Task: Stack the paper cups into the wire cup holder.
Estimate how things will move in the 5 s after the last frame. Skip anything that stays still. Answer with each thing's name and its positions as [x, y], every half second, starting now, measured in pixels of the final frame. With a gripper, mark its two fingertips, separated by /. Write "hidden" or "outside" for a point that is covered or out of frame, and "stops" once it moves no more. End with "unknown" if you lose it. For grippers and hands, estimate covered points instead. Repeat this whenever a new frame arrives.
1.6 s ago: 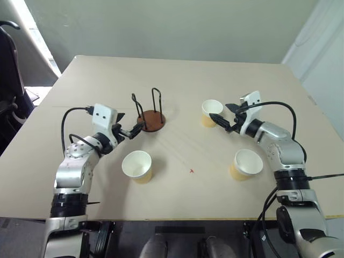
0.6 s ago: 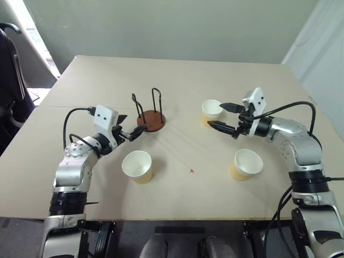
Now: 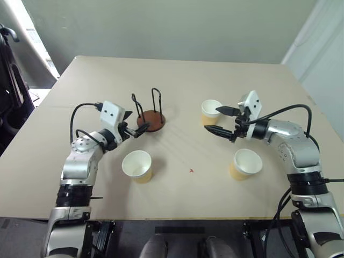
wire cup holder with wooden base: [150, 114] [150, 115] [150, 115] [151, 115] [162, 118] [173, 121] [185, 129] [194, 139] [193, 144] [190, 146] [190, 146]
left gripper: [133, 112]/[150, 124] [137, 114]/[149, 122] [142, 116]/[149, 121] [146, 118]/[148, 120] [155, 119]/[157, 122] [164, 121]/[165, 124] [176, 127]/[177, 131] [186, 136]/[187, 140] [186, 134]/[188, 146] [180, 130]/[184, 152] [172, 128]/[176, 150]
right gripper: [216, 109]/[204, 126] [216, 110]/[204, 127] [216, 112]/[204, 129] [216, 113]/[204, 130] [219, 113]/[209, 131] [223, 112]/[214, 132] [233, 115]/[226, 137] [238, 118]/[232, 140] stops

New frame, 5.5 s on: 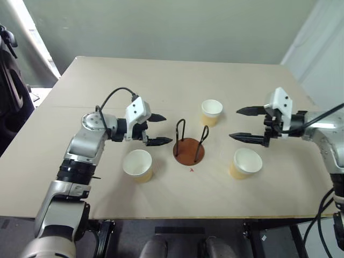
yellow paper cup: [212, 113] [212, 113] [213, 113] [214, 113] [215, 109] [215, 104] [212, 100] [206, 107] [201, 120] [188, 137] [190, 140]
left gripper: [167, 119]/[173, 140] [166, 119]/[172, 140] [166, 118]/[171, 140] [165, 118]/[170, 140] [165, 119]/[170, 141] [164, 120]/[169, 143] [162, 120]/[165, 143] [155, 115]/[158, 139] [150, 112]/[154, 136] [151, 112]/[155, 136] [159, 116]/[162, 140]
right gripper: [236, 112]/[229, 135] [227, 108]/[221, 128] [220, 110]/[216, 125] [213, 112]/[211, 123] [215, 115]/[212, 119] [216, 110]/[212, 114] [214, 106]/[210, 111] [207, 112]/[204, 117] [204, 122]/[202, 129] [197, 120]/[199, 136] [203, 112]/[202, 130]

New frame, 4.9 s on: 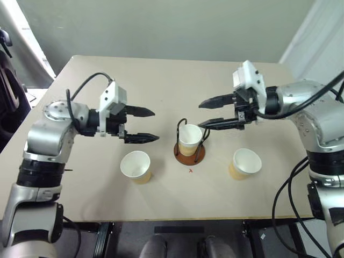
yellow paper cup: [246, 164] [246, 164] [246, 164] [246, 164] [246, 160] [231, 119] [215, 102] [207, 113] [199, 124] [198, 125] [194, 136]
left gripper: [155, 114]/[160, 138] [171, 124]/[174, 148] [172, 126]/[174, 149] [171, 126]/[172, 149] [169, 125]/[170, 149] [167, 124]/[169, 148] [166, 124]/[168, 147] stops
right gripper: [198, 106]/[198, 125] [221, 132]/[220, 150] [239, 159]/[240, 178] [241, 164]/[243, 180] [244, 164]/[241, 170] [230, 125]/[226, 131] [213, 108]/[209, 113] [207, 118]/[203, 124] [201, 128]/[197, 135] [196, 125]/[195, 138] [188, 120]/[195, 149]

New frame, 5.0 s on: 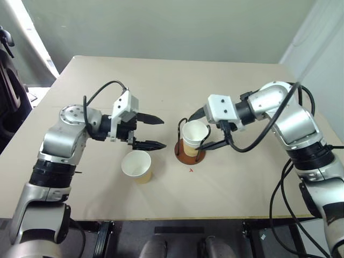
yellow paper cup: [137, 167] [137, 167] [134, 168] [134, 168] [134, 168] [135, 168] [135, 167] [138, 159] [151, 126] [169, 110] [184, 109]
left gripper: [164, 123]/[167, 146] [155, 122]/[155, 149] [140, 148]/[133, 181] [138, 165]/[129, 197] [145, 168]/[135, 199] [143, 171]/[137, 194] [139, 172]/[137, 184] [139, 166]/[140, 172] [152, 132]/[155, 137] [169, 115]/[173, 120] [185, 113]/[188, 119]
right gripper: [188, 120]/[195, 149] [191, 98]/[187, 127] [204, 105]/[200, 132] [207, 113]/[209, 145] [214, 128]/[220, 161] [215, 130]/[221, 162] [215, 130]/[221, 163] [217, 129]/[222, 161] [224, 121]/[228, 150] [227, 117]/[230, 145] [226, 119]/[229, 147]

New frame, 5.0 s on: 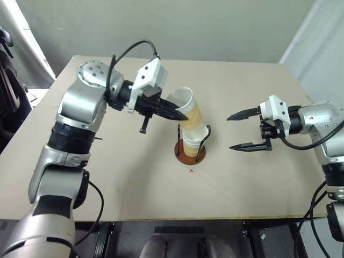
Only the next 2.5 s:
yellow paper cup: [184, 109] [187, 114] [189, 123] [191, 131] stops
left gripper: [185, 113]/[188, 119] [188, 117]/[190, 123] [194, 115]/[189, 131] [200, 111]/[189, 137] [174, 89]/[182, 111] [140, 86]/[160, 98]
right gripper: [226, 119]/[229, 147] [226, 119]/[228, 147] [227, 119]/[230, 147] [228, 119]/[230, 146] [235, 111]/[225, 132] [250, 105]/[235, 110]

